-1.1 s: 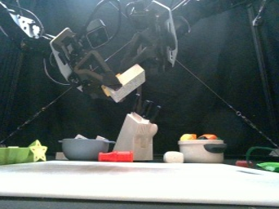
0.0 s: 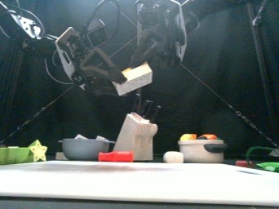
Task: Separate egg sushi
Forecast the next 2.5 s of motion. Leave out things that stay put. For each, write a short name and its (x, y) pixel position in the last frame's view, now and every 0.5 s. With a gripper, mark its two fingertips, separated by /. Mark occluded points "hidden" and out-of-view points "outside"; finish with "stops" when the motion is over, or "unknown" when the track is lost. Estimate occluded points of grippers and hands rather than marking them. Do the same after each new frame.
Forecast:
white sushi rice block: (133, 80) (134, 80) (136, 79) (139, 77) (139, 76) (140, 75)
yellow egg sushi topping: (132, 75) (133, 74) (136, 72) (141, 71) (141, 69) (143, 69)
left gripper: (126, 81)/(119, 94) (126, 81)/(120, 93) (128, 79)/(122, 91) (129, 75)/(124, 88) (129, 73)/(125, 87) (130, 72)/(125, 85)
right gripper: (130, 67)/(138, 73) (132, 67)/(139, 73) (136, 66)/(143, 72) (142, 65)/(148, 70) (143, 63)/(149, 69) (144, 63)/(151, 69)

